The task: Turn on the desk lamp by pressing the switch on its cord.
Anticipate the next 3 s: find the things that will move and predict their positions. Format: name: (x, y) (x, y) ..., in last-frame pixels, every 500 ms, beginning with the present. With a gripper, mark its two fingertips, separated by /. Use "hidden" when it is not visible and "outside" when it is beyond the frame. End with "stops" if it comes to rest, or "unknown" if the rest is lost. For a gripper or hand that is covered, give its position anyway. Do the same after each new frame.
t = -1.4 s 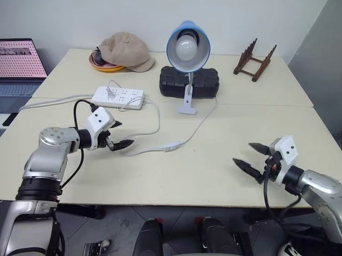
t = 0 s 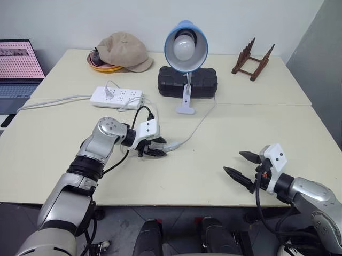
white inline cord switch: (171, 147) (176, 143) (188, 133) (194, 130) (195, 131) (191, 136) (188, 142)
left gripper: (167, 142)/(168, 155) (171, 143)/(172, 149) (184, 137)/(186, 140) (189, 135)/(192, 137) (190, 136)/(193, 138) (187, 139)/(189, 143) (183, 142)/(186, 148)
right gripper: (239, 153)/(223, 167) (231, 149)/(216, 160) (211, 138)/(201, 142) (200, 130)/(193, 132) (202, 129)/(195, 132) (216, 135)/(206, 144) (231, 142)/(217, 156)

